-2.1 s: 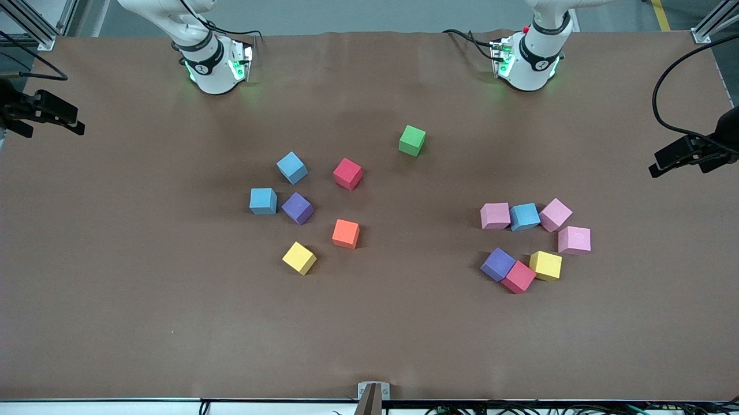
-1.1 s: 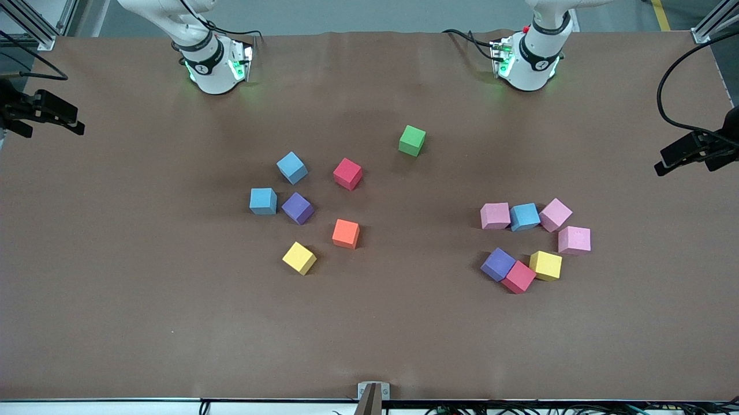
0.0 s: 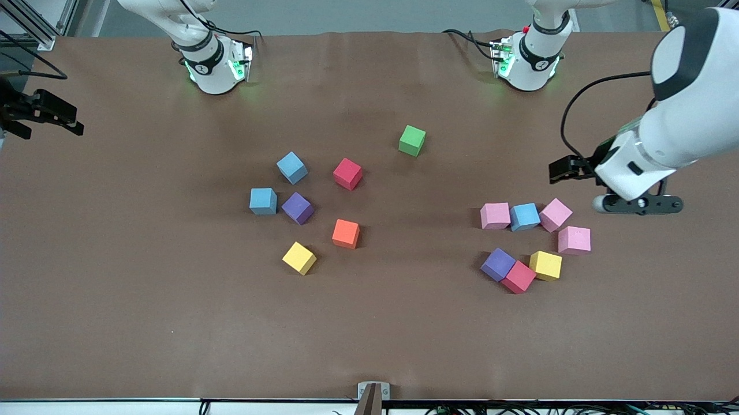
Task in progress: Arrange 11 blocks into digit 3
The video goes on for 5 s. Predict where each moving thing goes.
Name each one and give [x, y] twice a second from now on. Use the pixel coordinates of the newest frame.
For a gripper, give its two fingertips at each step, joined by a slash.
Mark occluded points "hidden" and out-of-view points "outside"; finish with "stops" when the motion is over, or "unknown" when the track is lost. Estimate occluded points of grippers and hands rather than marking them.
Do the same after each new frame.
green block: [412, 141] [412, 141] hidden hidden [412, 141] [412, 141] [412, 141] [412, 141] [410, 142] [393, 144] [374, 146]
robot's left gripper: [552, 180]/[594, 181] [483, 178]/[523, 177] [405, 161]/[440, 157] [397, 150]/[429, 147] [391, 146]/[420, 149] [389, 136]/[417, 141] [394, 138]/[420, 145] [397, 136]/[422, 145] [403, 138]/[420, 143] [386, 143]/[404, 144] [364, 145]/[382, 143]
robot's right gripper: [32, 135]/[81, 131] [30, 134]/[79, 131] [31, 139]/[79, 136] [45, 172]/[89, 171] [57, 191]/[99, 191] [92, 184]/[131, 195] [108, 180]/[146, 196] [134, 174]/[170, 194] [176, 161]/[207, 184] [232, 174]/[258, 198] [259, 173]/[283, 197]

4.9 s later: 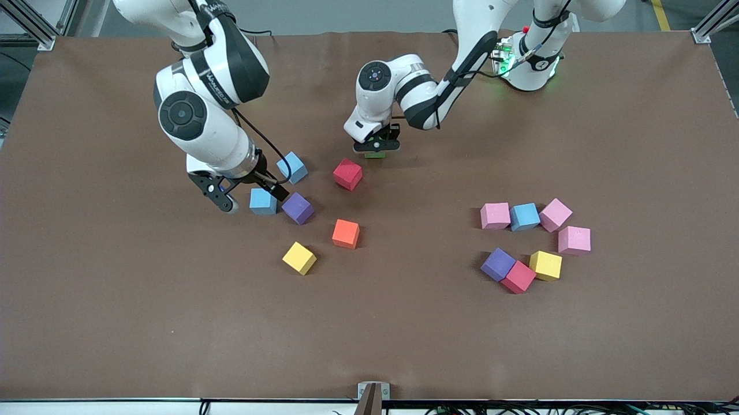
pink block: [495, 216] [495, 216] [495, 216] [495, 216] [495, 216] [495, 216] [495, 216] [495, 216] [495, 216] [490, 215] [469, 210]
robot's left gripper: [365, 144]/[383, 143] [359, 146]/[377, 145] [355, 146]/[382, 144] [374, 162]/[404, 156] [427, 186]/[459, 180] [469, 204]/[500, 200] [486, 211]/[516, 209] [484, 215]/[514, 214] [482, 216]/[512, 215] [482, 218]/[503, 217] [465, 214]/[482, 209]
robot's right gripper: [258, 171]/[283, 194] [267, 190]/[290, 214] [282, 194]/[304, 216] [301, 187]/[322, 209] [323, 180]/[344, 201] [330, 168]/[351, 186] [335, 162]/[356, 180] [338, 163]/[358, 181] [335, 167]/[357, 183] [339, 170]/[355, 182] [338, 169]/[349, 182]

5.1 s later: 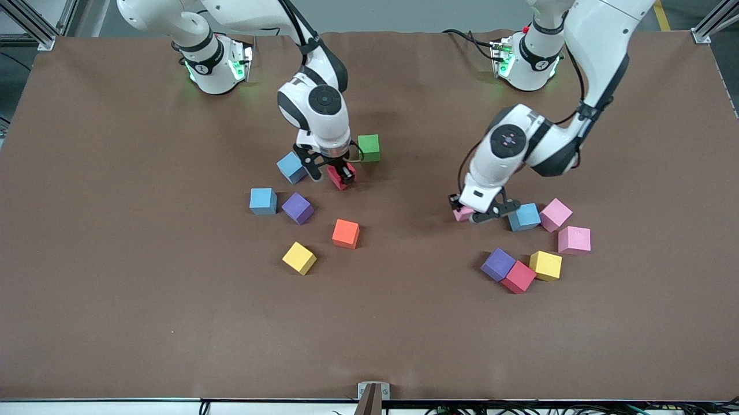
red block: [341, 174] [329, 165] [331, 159] [340, 155] [342, 154] [345, 152] stops
pink block: [466, 209] [435, 180] [415, 162] [401, 152] [395, 151] stops
robot's left gripper: [459, 210]/[476, 204] [431, 183]/[442, 171] [411, 162]/[414, 146] [401, 156]/[402, 140] [395, 159]/[396, 143] [392, 157]/[393, 142] [389, 159]/[390, 143] [388, 160]/[389, 140] [394, 166]/[396, 140] [401, 171]/[403, 145] [427, 196]/[433, 168]
robot's right gripper: [335, 168]/[345, 181] [322, 155]/[325, 172] [329, 151]/[329, 167] [337, 146]/[337, 162] [339, 145]/[339, 160] [342, 143]/[342, 158] stops

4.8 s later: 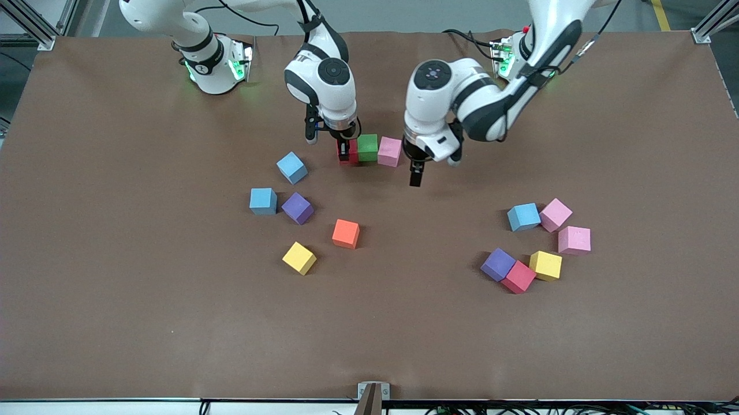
robot's left gripper: [415, 186]/[418, 159] [443, 205]/[459, 180] [468, 211]/[500, 200] [509, 219]/[547, 216] [529, 229]/[569, 225] [563, 233]/[605, 231] [578, 231]/[622, 229] [633, 193]/[680, 190] [656, 171]/[703, 166] [638, 170]/[684, 167] [639, 173]/[684, 169]
robot's right gripper: [345, 143]/[345, 158] [345, 143]/[346, 158] [344, 137]/[345, 162] [343, 137]/[344, 162] [344, 135]/[345, 160] [343, 140]/[345, 167] [319, 150]/[331, 176] [278, 150]/[299, 171] [272, 152]/[293, 170] [273, 157]/[293, 174] [279, 159]/[297, 176]

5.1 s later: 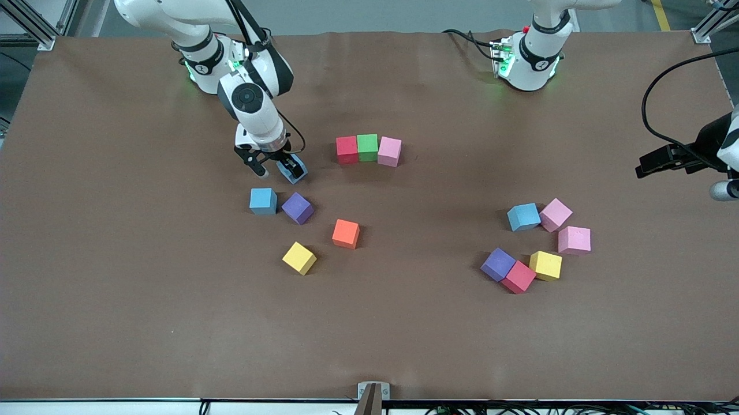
light blue block: [292, 167] [297, 166] [314, 165] [333, 167] [345, 169] [346, 169] [348, 169] hidden hidden hidden hidden
robot's left gripper: [638, 174]/[683, 170] [643, 179]/[686, 173] [649, 174]/[692, 168] [649, 174]/[692, 167] [649, 173]/[692, 167] [647, 174]/[690, 168] [641, 180]/[683, 174] [624, 211]/[664, 205] [591, 213]/[631, 208] [547, 231]/[584, 223] [514, 256]/[545, 241]
robot's right gripper: [280, 159]/[297, 176] [289, 162]/[301, 173] [306, 161]/[321, 169] [324, 168]/[343, 169] [334, 173]/[352, 173] [335, 172]/[353, 171] [337, 173]/[355, 172] [339, 171]/[357, 170] stops

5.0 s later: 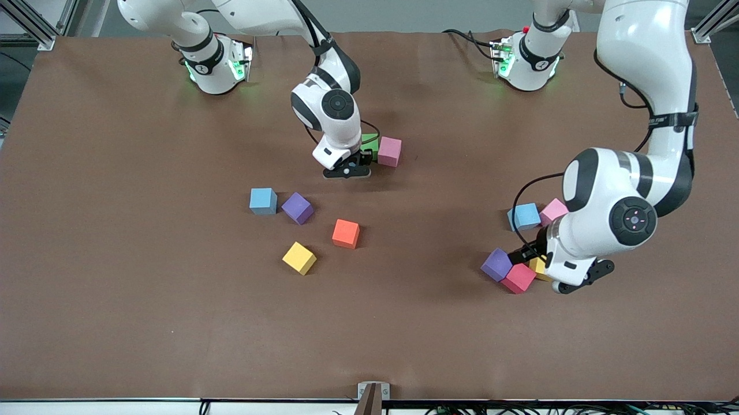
robot's left gripper: [514, 256]/[544, 241] [497, 271]/[522, 250] [492, 279]/[513, 255] [491, 278]/[508, 252] [491, 279]/[507, 254] [490, 277]/[507, 252] [492, 274]/[504, 256] [496, 275]/[505, 261] stops
robot's right gripper: [341, 169]/[359, 168] [340, 170]/[357, 169] [339, 170]/[357, 170] [339, 170]/[357, 170] [339, 170]/[357, 170] [339, 170]/[357, 169] [340, 169]/[358, 168] [335, 167]/[362, 166] [334, 168]/[362, 167] [325, 171]/[356, 171] [284, 175]/[315, 181]

